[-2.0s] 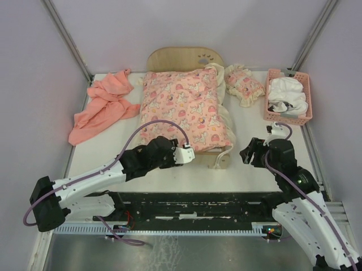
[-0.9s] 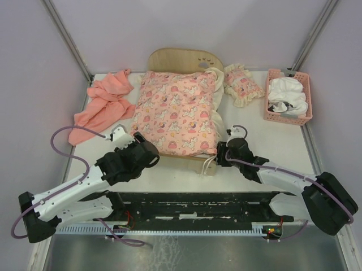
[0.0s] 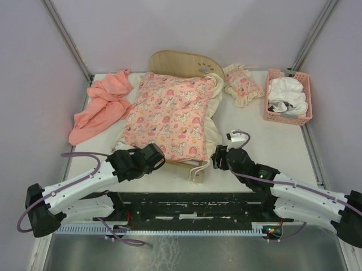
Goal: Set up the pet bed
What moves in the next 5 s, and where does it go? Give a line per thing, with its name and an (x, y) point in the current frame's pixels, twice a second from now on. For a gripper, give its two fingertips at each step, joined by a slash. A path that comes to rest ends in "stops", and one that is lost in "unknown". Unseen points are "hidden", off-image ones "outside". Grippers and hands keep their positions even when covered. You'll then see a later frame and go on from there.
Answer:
wooden pet bed frame: (175, 113) (178, 113) (183, 114) (185, 112) (183, 107) stops
pink unicorn-print mattress with cream frill: (172, 117) (176, 118) (181, 119) (182, 116) (181, 110) (180, 107) (180, 107) (180, 107) (180, 101) stops
robot's left gripper: (154, 161)/(155, 157) (155, 159)/(157, 156) (152, 159)/(154, 156) (139, 142)/(142, 140) (134, 130)/(136, 129) (125, 123)/(139, 115) (133, 129)/(146, 127) (142, 135)/(153, 136) (158, 138)/(163, 141) (182, 151)/(186, 155) (181, 150)/(184, 151)
robot's right gripper: (212, 156)/(223, 154) (227, 150)/(240, 149) (229, 148)/(243, 147) (227, 150)/(240, 148) (223, 151)/(235, 150) (207, 152)/(215, 156) (179, 154)/(185, 158) (174, 153)/(176, 154) (188, 137)/(188, 137) (190, 135)/(190, 135) (186, 136)/(186, 136)

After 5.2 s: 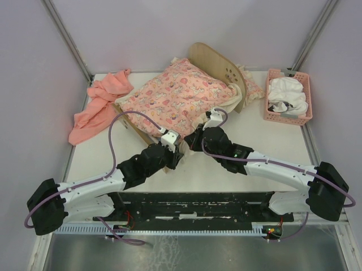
robot's left gripper: (180, 152)/(183, 153) (182, 154)/(186, 156) (182, 155)/(185, 156) (182, 151)/(186, 153) (186, 152)/(186, 153) (181, 150)/(181, 150) (181, 156)/(181, 156) (181, 156)/(181, 156) (172, 138)/(172, 138) (167, 136)/(167, 136) (164, 141)/(164, 141)
robot's right gripper: (186, 137)/(186, 137) (188, 135)/(188, 135) (189, 134)/(189, 134) (189, 134)/(189, 134) (189, 134)/(189, 134) (192, 133)/(192, 133) (195, 132)/(195, 132) (196, 132)/(196, 132) (195, 132)/(195, 132) (193, 132)/(193, 132) (192, 132)/(192, 132)

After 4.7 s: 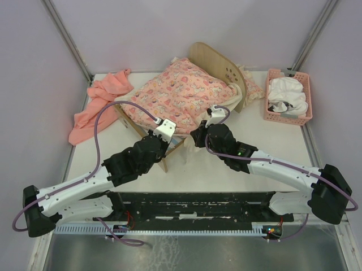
robot's left gripper: (166, 135)/(166, 135) (163, 143)/(163, 143) (160, 139)/(160, 139) (164, 147)/(164, 147) (164, 148)/(164, 148) (161, 147)/(168, 149) (146, 145)/(155, 147) (149, 148)/(155, 148) (147, 146)/(147, 146) (142, 146)/(149, 146) (145, 148)/(153, 148)
robot's right gripper: (193, 131)/(193, 131) (191, 132)/(191, 132) (190, 132)/(190, 132) (191, 133)/(191, 133) (191, 134)/(191, 134) (187, 136)/(188, 136) (189, 141)/(198, 137) (180, 169)/(183, 164) (166, 171)/(168, 165) (167, 168)/(169, 162) (168, 166)/(170, 159)

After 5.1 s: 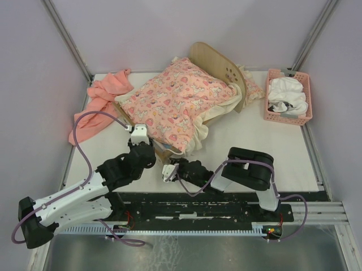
wooden pet bed frame: (183, 105) (182, 104) (182, 104) (182, 104) (184, 103) (189, 102) (196, 100) stops
pink unicorn-print mattress with cream frill: (179, 104) (178, 104) (178, 104) (178, 104) (181, 103) (187, 102) (193, 100) stops
robot's left gripper: (145, 148)/(153, 147) (146, 147)/(151, 147) (144, 148)/(153, 147) (143, 148)/(154, 147) (152, 146)/(154, 145) (157, 140)/(157, 140) (154, 136)/(161, 136) (159, 161)/(166, 161) (165, 167)/(170, 165) (168, 168)/(170, 167) (169, 166)/(169, 166)
robot's right gripper: (167, 166)/(169, 158) (164, 161)/(167, 154) (167, 161)/(167, 161) (170, 164)/(170, 164) (176, 174)/(176, 174) (177, 176)/(177, 176) (171, 170)/(171, 170) (170, 171)/(170, 171) (170, 171)/(170, 171) (170, 171)/(170, 171) (179, 163)/(184, 156)

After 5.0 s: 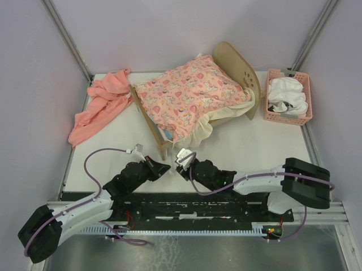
robot's left gripper: (169, 166)/(169, 166) (168, 168)/(168, 168) (168, 169)/(168, 169) (168, 168)/(168, 168) (168, 168)/(168, 168) (167, 160)/(167, 160) stops
robot's right gripper: (177, 166)/(182, 159) (187, 155)/(192, 149) (187, 157)/(187, 157) (167, 158)/(167, 158) (159, 162)/(163, 156) (180, 170)/(180, 160) (174, 178)/(169, 173) (165, 171)/(159, 168) (163, 169)/(163, 169) (173, 167)/(173, 167) (175, 150)/(175, 150)

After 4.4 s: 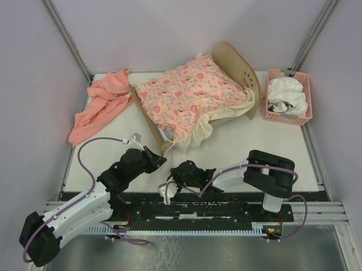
robot's left gripper: (165, 159)/(165, 159) (165, 159)/(165, 159) (165, 160)/(165, 160) (163, 164)/(163, 164) (163, 163)/(163, 163) (160, 161)/(164, 160) (161, 141)/(168, 141) (163, 141)/(170, 141) (166, 141)/(166, 141) (164, 137)/(164, 137) (164, 137)/(164, 137)
robot's right gripper: (171, 169)/(171, 169) (175, 151)/(175, 151) (174, 148)/(174, 148) (170, 146)/(170, 146) (168, 145)/(168, 145) (168, 144)/(168, 144) (168, 144)/(168, 144) (168, 144)/(168, 144) (168, 145)/(169, 144) (168, 160)/(173, 154) (168, 162)/(173, 156)

